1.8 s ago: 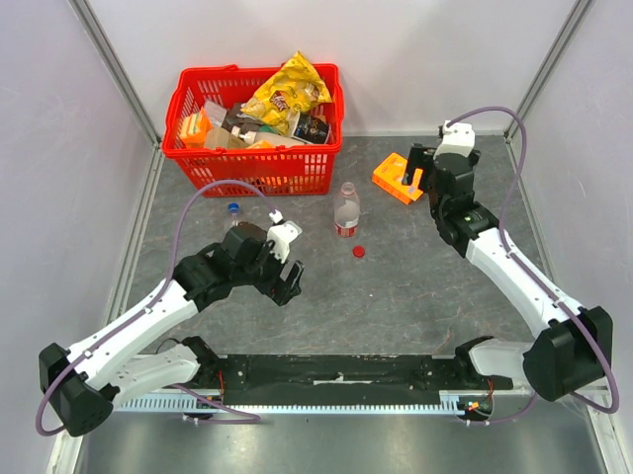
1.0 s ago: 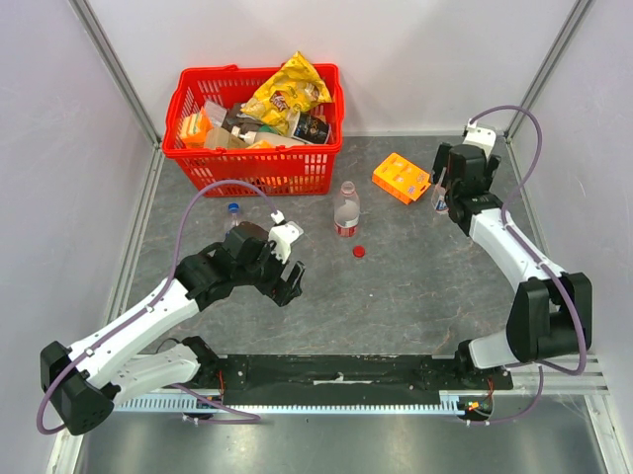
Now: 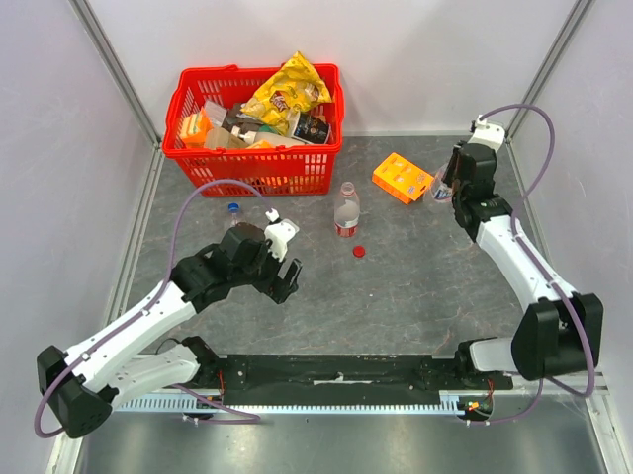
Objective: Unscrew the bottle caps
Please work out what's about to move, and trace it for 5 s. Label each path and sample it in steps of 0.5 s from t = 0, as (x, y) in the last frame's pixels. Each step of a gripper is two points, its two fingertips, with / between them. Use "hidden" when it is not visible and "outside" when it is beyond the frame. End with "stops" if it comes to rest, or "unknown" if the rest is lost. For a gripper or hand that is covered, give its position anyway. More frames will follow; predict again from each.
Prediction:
clear water bottle with blue and white label: (446, 181) (421, 178) (399, 176) (374, 184) (353, 206) (341, 223) (339, 225) (339, 227) (338, 230) stops
white and blue bottle cap: hidden hidden (432, 151) (417, 158) (397, 175) (375, 192) (367, 194) (366, 195) (365, 197) stops
robot's left gripper: (272, 266)/(296, 286) (266, 254)/(293, 275) (278, 244)/(302, 268) (292, 229)/(312, 261) (302, 219)/(318, 258) (315, 213)/(329, 253) (322, 227)/(332, 265) (322, 230)/(332, 268) (328, 234)/(335, 263) (330, 234)/(337, 264) (332, 237)/(338, 264)
robot's right gripper: (456, 164)/(466, 166) (437, 157)/(447, 158) (433, 150)/(443, 148) (406, 160)/(412, 153) (390, 179)/(392, 171) (366, 199)/(367, 191) (360, 200)/(362, 192) (360, 200)/(361, 193) (358, 204)/(360, 196) stops

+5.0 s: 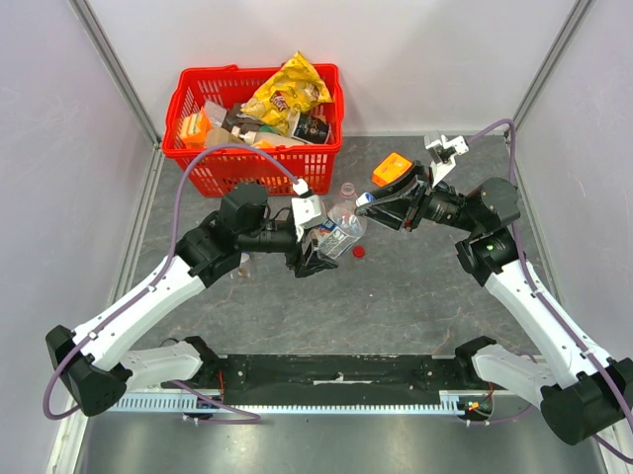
clear water bottle with blue and white label: (337, 232) (332, 239) (322, 256) (321, 271) (321, 277) (321, 277) (321, 277) (322, 280) (326, 293) stops
white and blue bottle cap: (365, 200) (359, 209) (348, 230) (346, 247) (347, 253) (346, 254) (346, 252) (347, 254) (356, 265) (366, 275) (363, 271)
robot's left gripper: (332, 237)/(338, 264) (323, 239)/(331, 265) (306, 262)/(314, 287) (301, 278)/(311, 300) (302, 282)/(312, 304) (301, 282)/(311, 304) (302, 284)/(312, 305) (308, 289)/(315, 311) (319, 306)/(319, 328) (327, 319)/(318, 339) (330, 316)/(320, 337)
robot's right gripper: (357, 207)/(358, 199) (355, 211)/(359, 193) (353, 214)/(363, 196) (352, 239)/(361, 234) (349, 247)/(354, 247) (345, 251)/(348, 251) (345, 250)/(347, 250) (346, 251)/(346, 247) (357, 267)/(355, 258) (367, 280)/(363, 267) (370, 294)/(360, 255)

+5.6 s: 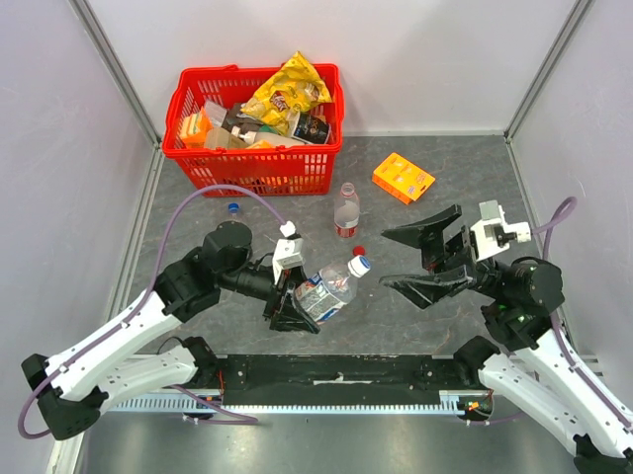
clear water bottle with blue and white label: (326, 292) (323, 278) (316, 269) (317, 271) (318, 272) (319, 273) (320, 274) (322, 277) (330, 284) (338, 302) (337, 308)
white and blue bottle cap: (359, 266) (351, 254) (340, 245) (340, 247) (343, 249) (345, 251) (346, 251) (348, 251) (359, 258) (373, 275) (375, 284)
robot's left gripper: (322, 305)/(320, 328) (306, 288)/(313, 309) (295, 276)/(307, 296) (294, 278)/(306, 297) (297, 280)/(308, 300) (298, 281)/(310, 301) (298, 281)/(309, 301) (304, 285)/(313, 306) (320, 297)/(324, 319) (335, 319)/(327, 340) (336, 327)/(324, 346)
robot's right gripper: (380, 272)/(381, 230) (348, 234)/(362, 215) (340, 241)/(354, 233) (340, 247)/(349, 246) (339, 249)/(345, 249) (342, 248)/(346, 249) (343, 248)/(346, 249) (345, 249)/(347, 247) (358, 256)/(357, 249) (372, 276)/(369, 263) (373, 286)/(370, 272)

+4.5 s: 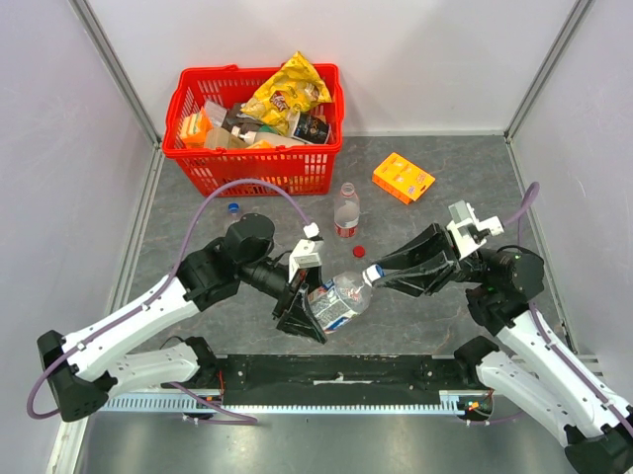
clear water bottle with blue and white label: (338, 301) (337, 308) (337, 309) (332, 314) (330, 312) (315, 301) (308, 289) (304, 276) (309, 271) (310, 271) (311, 254)
white and blue bottle cap: (373, 275) (375, 284) (375, 285) (380, 288) (377, 279) (366, 249) (359, 248) hidden hidden (377, 274) (376, 274)
robot's left gripper: (335, 318)/(327, 339) (336, 327)/(324, 346) (335, 327)/(323, 347) (329, 332)/(317, 352) (326, 329)/(317, 350) (316, 311)/(312, 337) (309, 296)/(309, 324) (306, 281)/(310, 308) (309, 277)/(314, 304) (308, 277)/(313, 304) (298, 263)/(311, 285)
robot's right gripper: (372, 276)/(369, 263) (373, 286)/(369, 272) (374, 288)/(370, 274) (377, 293)/(373, 278) (373, 282)/(371, 268) (362, 247)/(365, 237) (353, 250)/(358, 243) (361, 270)/(367, 266) (371, 274)/(379, 271) (364, 275)/(389, 267) (358, 256)/(383, 244)

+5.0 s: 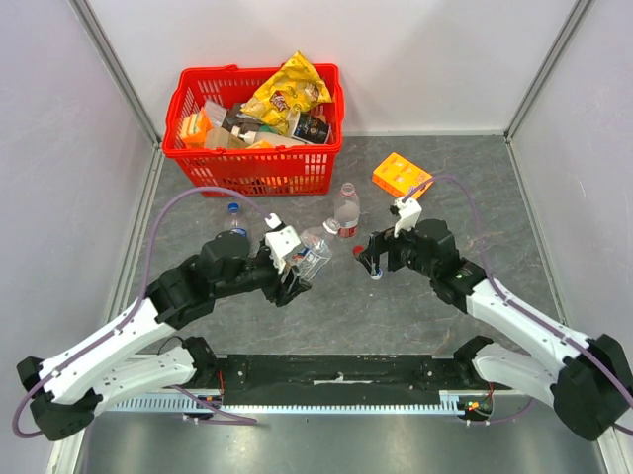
clear water bottle with blue and white label: (312, 253) (313, 262) (315, 281) (316, 289) (316, 289) (316, 286) (322, 285) (329, 278) (354, 268) (381, 252) (392, 247)
robot's left gripper: (298, 263)/(311, 285) (299, 270)/(311, 291) (310, 289)/(313, 315) (313, 295)/(314, 321) (314, 295)/(315, 322) (314, 296)/(316, 322) (317, 294)/(319, 324) (310, 278)/(319, 312) (304, 269)/(317, 303) stops
robot's right gripper: (357, 255)/(383, 243) (349, 264)/(362, 237) (353, 271)/(345, 237) (349, 283)/(335, 249) (333, 280)/(325, 260) (328, 264)/(326, 256) (330, 263)/(329, 254) (333, 255)/(336, 245) (352, 243)/(359, 236) (387, 227)/(397, 222) (393, 222)/(404, 219)

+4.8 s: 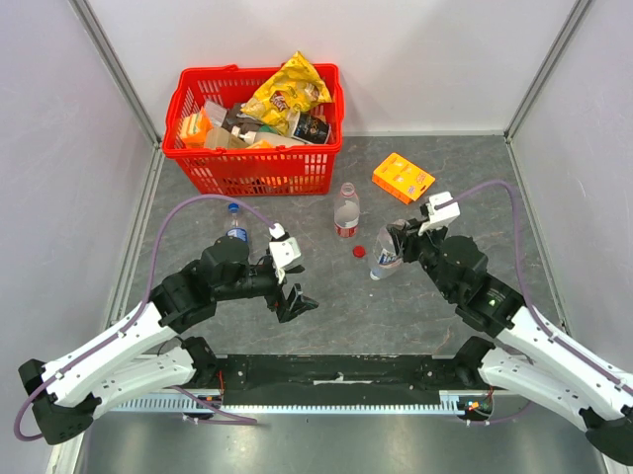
clear water bottle with blue and white label: (389, 250) (398, 241) (400, 243) (398, 245) stops
slim bottle with blue label and blue cap: (236, 243) (236, 243) (236, 243) (236, 243) (236, 243) (236, 243) (236, 243) (236, 243) (236, 243) (245, 239) (260, 231)
robot's left gripper: (305, 270)/(318, 303) (305, 272)/(318, 304) (305, 273)/(318, 305) (305, 274)/(317, 305) (303, 272)/(317, 302) (291, 260)/(312, 286) (261, 256)/(291, 265) (230, 241)/(259, 238) (223, 251)/(249, 245) (234, 257)/(248, 254) (247, 253)/(261, 251)
robot's right gripper: (391, 224)/(402, 221) (396, 219)/(407, 217) (400, 220)/(410, 219) (397, 224)/(409, 224) (387, 225)/(421, 225) (389, 217)/(425, 215) (391, 213)/(428, 210) (392, 215)/(429, 211) (390, 217)/(427, 212) stops

